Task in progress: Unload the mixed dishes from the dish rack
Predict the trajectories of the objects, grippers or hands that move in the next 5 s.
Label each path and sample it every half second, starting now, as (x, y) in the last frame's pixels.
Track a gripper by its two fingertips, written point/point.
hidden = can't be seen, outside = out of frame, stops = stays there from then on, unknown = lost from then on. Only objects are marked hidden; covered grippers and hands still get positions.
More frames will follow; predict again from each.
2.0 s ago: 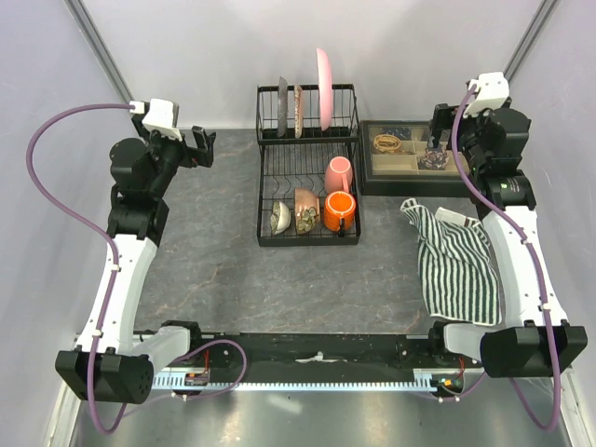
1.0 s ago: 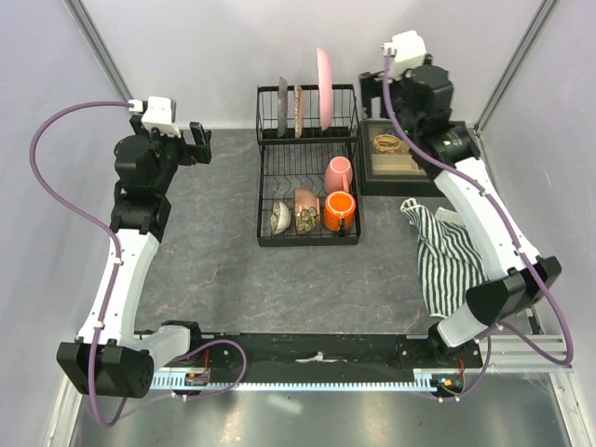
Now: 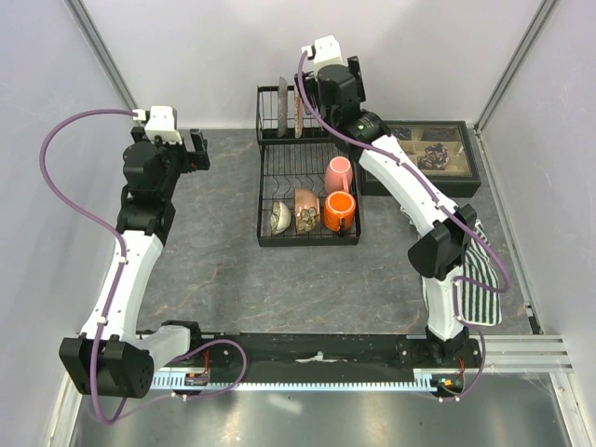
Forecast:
pink plate: hidden hidden hidden hidden hidden (313, 74) (307, 82) (287, 119) (268, 153) (271, 156) (264, 144)
robot's left gripper: (168, 138)/(204, 139) (169, 140)/(204, 141) (168, 140)/(204, 141) (171, 139)/(207, 142) (171, 139)/(207, 142) (173, 139)/(209, 142) (203, 120)/(234, 140) (218, 117)/(245, 139) (229, 122)/(245, 137) (240, 136)/(240, 136) (229, 134)/(229, 134)
robot's right gripper: (316, 91)/(349, 81) (319, 89)/(345, 83) (317, 94)/(330, 90) (316, 92)/(326, 90) (321, 87)/(327, 85) (324, 70)/(329, 69) (333, 68)/(340, 67) (302, 119)/(307, 116) (285, 138)/(289, 133) (289, 138)/(293, 134) (284, 154)/(308, 126)

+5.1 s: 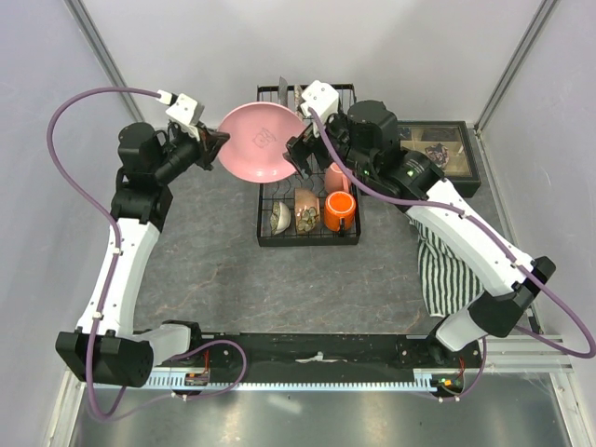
pink plate: (263, 142) (211, 111) (194, 127) (208, 160) (209, 175) (207, 178) stops
robot's left gripper: (227, 133)/(227, 133) (178, 122)/(178, 122) (170, 145)/(170, 145) (189, 179)/(189, 179) (191, 193)/(191, 193) (188, 196)/(190, 191) (184, 203)/(192, 188) (171, 196)/(187, 174) (168, 187)/(190, 170) (164, 186)/(188, 171) (162, 185)/(187, 170)
robot's right gripper: (286, 153)/(311, 125) (312, 145)/(342, 120) (331, 145)/(363, 123) (337, 148)/(368, 127) (340, 155)/(370, 135) (340, 159)/(370, 138) (342, 154)/(373, 134) (318, 110)/(349, 99) (294, 112)/(321, 107) (287, 121)/(310, 117) (293, 122)/(303, 120)

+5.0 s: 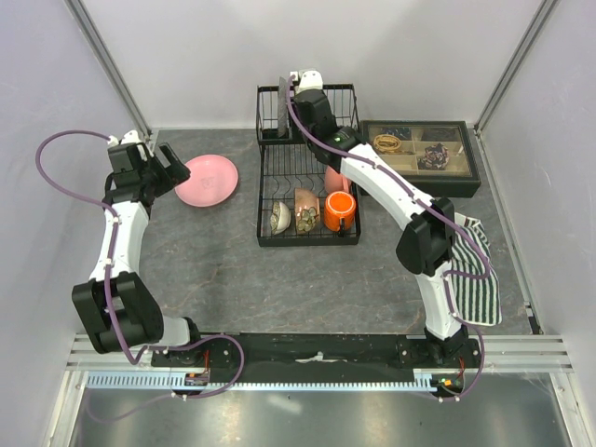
speckled beige plate: hidden hidden hidden hidden hidden hidden (310, 112) (285, 166) (276, 187) (274, 190) (273, 196)
robot's left gripper: (162, 185)/(187, 170) (163, 186)/(188, 172) (163, 185)/(189, 171) (166, 184)/(192, 171) (171, 182)/(196, 170) (185, 153)/(212, 155) (214, 136)/(234, 162) (228, 143)/(242, 179) (239, 159)/(247, 194) (256, 179)/(258, 194) (256, 189)/(257, 194)
robot's right gripper: (293, 122)/(303, 120) (297, 120)/(302, 119) (293, 116)/(297, 115) (298, 110)/(301, 110) (301, 100)/(304, 99) (324, 84)/(327, 83) (317, 118)/(320, 116) (289, 168)/(290, 165) (285, 178)/(286, 176) (284, 180)/(285, 178) (285, 185)/(288, 179)

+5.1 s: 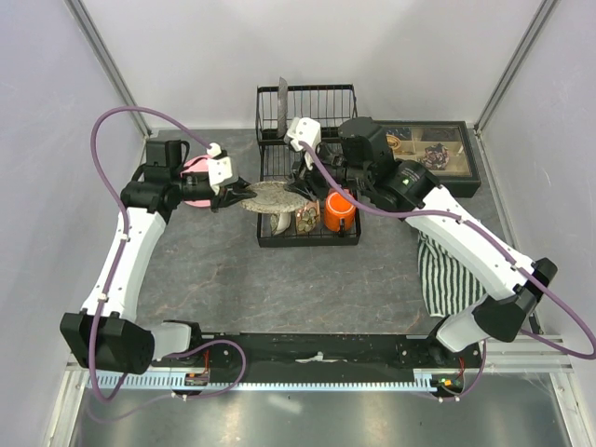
speckled beige plate: (273, 197) (243, 171) (204, 141) (203, 160) (207, 176) (208, 176) (208, 176) (207, 179) stops
robot's left gripper: (255, 189)/(256, 194) (228, 174)/(230, 177) (191, 153)/(193, 153) (195, 176)/(197, 174) (202, 189)/(204, 187) (202, 186)/(204, 182) (200, 186)/(204, 178) (195, 196)/(205, 179) (183, 179)/(198, 162) (217, 126)/(240, 124) (254, 98)/(270, 106)
robot's right gripper: (285, 186)/(290, 176) (291, 179)/(304, 155) (296, 180)/(310, 156) (297, 182)/(311, 160) (299, 185)/(313, 163) (303, 183)/(318, 161) (304, 184)/(318, 162) (305, 185)/(319, 163) (305, 187)/(320, 165) (319, 179)/(335, 160) (329, 182)/(347, 163)

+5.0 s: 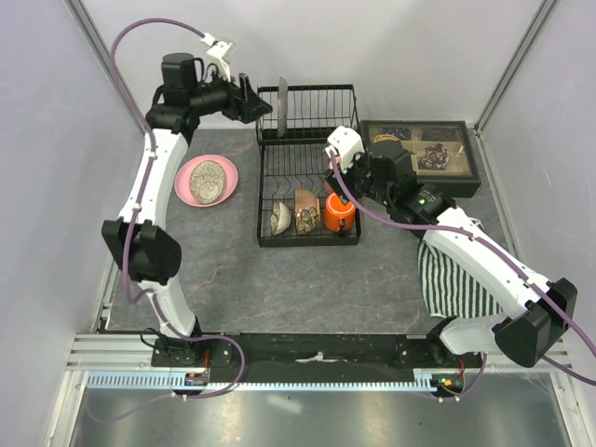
grey glass plate: (282, 107) (282, 107) (282, 106) (281, 104) (280, 91) (252, 66) hidden hidden hidden (206, 178) (206, 178)
robot's left gripper: (257, 100)/(272, 108) (270, 99)/(283, 106) (282, 105)/(290, 109) (287, 106)/(288, 107) (285, 98)/(286, 99) (270, 75)/(271, 76) (221, 109)/(222, 110) (216, 175)/(217, 175) (218, 184)/(218, 185) (216, 189)/(216, 190) (211, 183)/(221, 192)
robot's right gripper: (330, 182)/(347, 163) (335, 187)/(351, 169) (341, 189)/(359, 170) (343, 195)/(360, 177) (345, 198)/(361, 180) (345, 198)/(362, 180) (344, 198)/(361, 180) (343, 199)/(360, 181) (346, 200)/(363, 182) stops

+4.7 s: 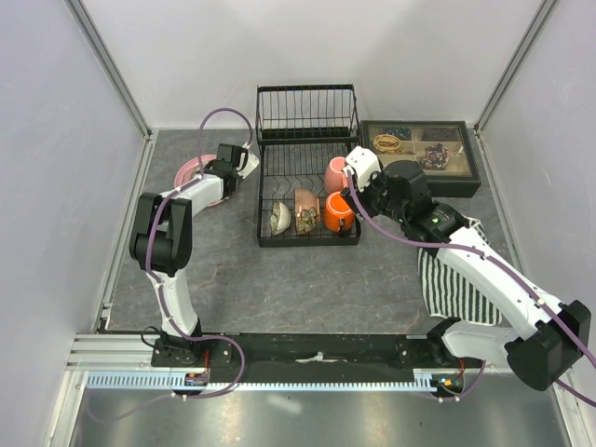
robot's left gripper: (213, 186)/(218, 190) (210, 181)/(222, 192) (200, 171)/(221, 188) (232, 180)/(254, 197) (273, 200)/(283, 208) (287, 204)/(295, 207) (296, 204)/(304, 207) (301, 202)/(304, 203) (305, 211)/(305, 211) stops
robot's right gripper: (347, 200)/(364, 181) (349, 202)/(366, 184) (348, 202)/(367, 183) (347, 207)/(367, 187) (352, 218)/(371, 199) (362, 213)/(381, 195) (363, 217)/(382, 199) (364, 216)/(384, 199) (365, 220)/(385, 202) stops

